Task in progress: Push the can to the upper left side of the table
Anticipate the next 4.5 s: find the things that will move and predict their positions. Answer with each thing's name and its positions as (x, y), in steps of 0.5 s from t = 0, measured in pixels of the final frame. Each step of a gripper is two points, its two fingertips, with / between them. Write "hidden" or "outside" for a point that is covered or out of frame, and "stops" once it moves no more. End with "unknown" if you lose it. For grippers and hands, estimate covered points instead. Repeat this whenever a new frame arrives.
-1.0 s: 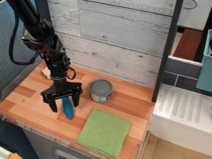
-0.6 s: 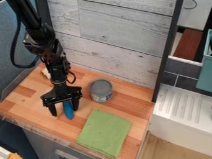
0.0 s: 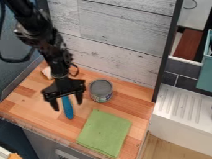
gray-topped tin can: (101, 90) (101, 90) (101, 90) (100, 90) (97, 86) (84, 81) (76, 78) (73, 77) stops
black robot gripper: (57, 111)/(80, 104) (80, 114)/(100, 104) (98, 111)/(116, 99) (107, 107)/(123, 96) (105, 99)/(121, 89) (88, 96)/(102, 85) (79, 91)/(93, 81) (78, 92)/(92, 81) (83, 93)/(98, 82) (77, 84)/(94, 73)

